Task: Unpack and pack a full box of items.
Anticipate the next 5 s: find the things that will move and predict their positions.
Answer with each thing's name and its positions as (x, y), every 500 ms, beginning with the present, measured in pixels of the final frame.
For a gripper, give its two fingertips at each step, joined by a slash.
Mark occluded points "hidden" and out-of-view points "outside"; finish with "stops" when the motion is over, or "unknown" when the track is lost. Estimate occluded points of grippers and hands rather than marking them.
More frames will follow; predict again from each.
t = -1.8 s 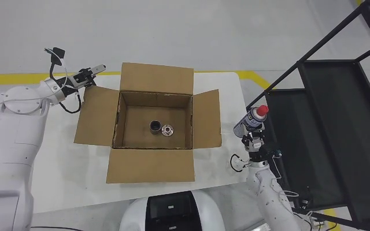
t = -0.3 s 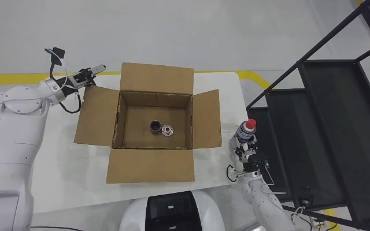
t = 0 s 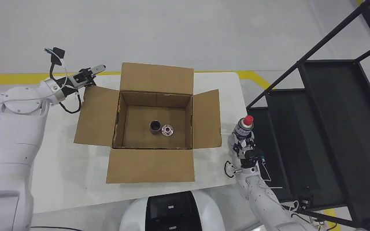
robot's right gripper: (233, 132)/(247, 130) (232, 134)/(246, 132) (226, 139)/(249, 135) (221, 150)/(248, 143) (211, 159)/(233, 145) (211, 151)/(234, 138) (208, 167)/(228, 148) (216, 158)/(241, 133) (210, 144)/(236, 115) (192, 142)/(212, 108) (189, 139)/(211, 106)

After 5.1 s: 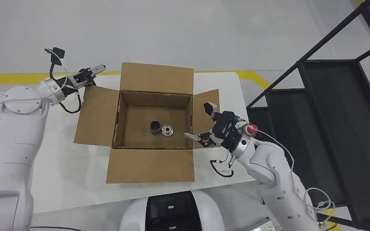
dark metal cylinder: (155, 127) (155, 127) (155, 127) (155, 127) (155, 127) (155, 127) (151, 126) (157, 131) (178, 146) (196, 156) (210, 158)
robot's right gripper: (183, 137)/(206, 104) (152, 141)/(170, 109) (150, 140)/(168, 108) (150, 141)/(166, 110) (148, 139)/(161, 110) (148, 140)/(160, 114) (151, 131)/(158, 120) (144, 132)/(150, 117) (167, 155)/(173, 136) (200, 169)/(205, 152) (220, 174)/(226, 159)

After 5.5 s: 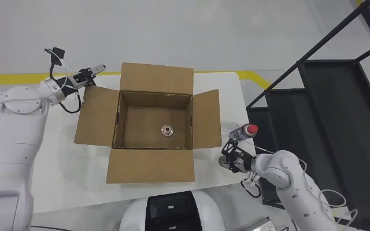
robot's right gripper: (222, 166)/(229, 155) (222, 160)/(229, 151) (219, 158)/(228, 149) (214, 169)/(232, 146) (218, 174)/(236, 145) (205, 163)/(218, 123) (163, 152)/(172, 113) (154, 139)/(165, 104) stops

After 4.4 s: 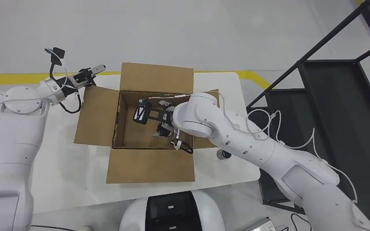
robot's right gripper: (154, 139)/(165, 104) (154, 139)/(165, 104) (155, 144)/(164, 110) (162, 142)/(169, 112) (161, 144)/(169, 117) (161, 143)/(169, 122) (165, 132)/(166, 129) (157, 129)/(158, 126) (164, 130)/(165, 126) (193, 125)/(194, 122) (193, 125)/(194, 121)

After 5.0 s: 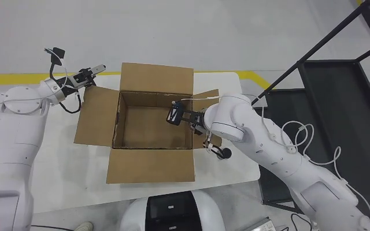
round silver flange: (194, 125) (192, 124) (220, 126) (246, 134) (249, 145) (248, 149) (245, 157) (242, 164) (239, 164) (236, 164) (235, 165)
robot's right gripper: (193, 125)/(194, 121) (190, 124)/(191, 120) (215, 122)/(217, 118) (245, 138)/(247, 134) (248, 147)/(250, 144) (246, 149)/(247, 146) (246, 161)/(247, 158) (240, 164)/(241, 160) (236, 162)/(237, 159) (232, 172)/(240, 152) (239, 182)/(245, 152)

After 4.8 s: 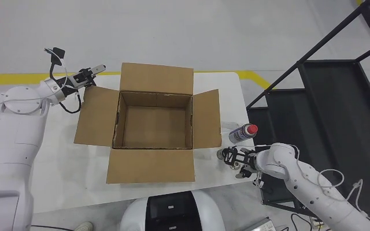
round silver flange: (235, 165) (235, 165) (235, 165) (235, 165) (235, 165) (235, 165) (235, 165) (236, 165) (240, 168) (247, 173) (238, 164)
robot's right gripper: (236, 179)/(245, 150) (239, 183)/(245, 151) (239, 183)/(245, 151) (239, 183)/(245, 151) (234, 182)/(240, 151) (234, 175)/(240, 154) (234, 170)/(238, 158) (234, 166)/(236, 161) (238, 170)/(239, 165) (238, 173)/(239, 167) (239, 167)/(240, 161)

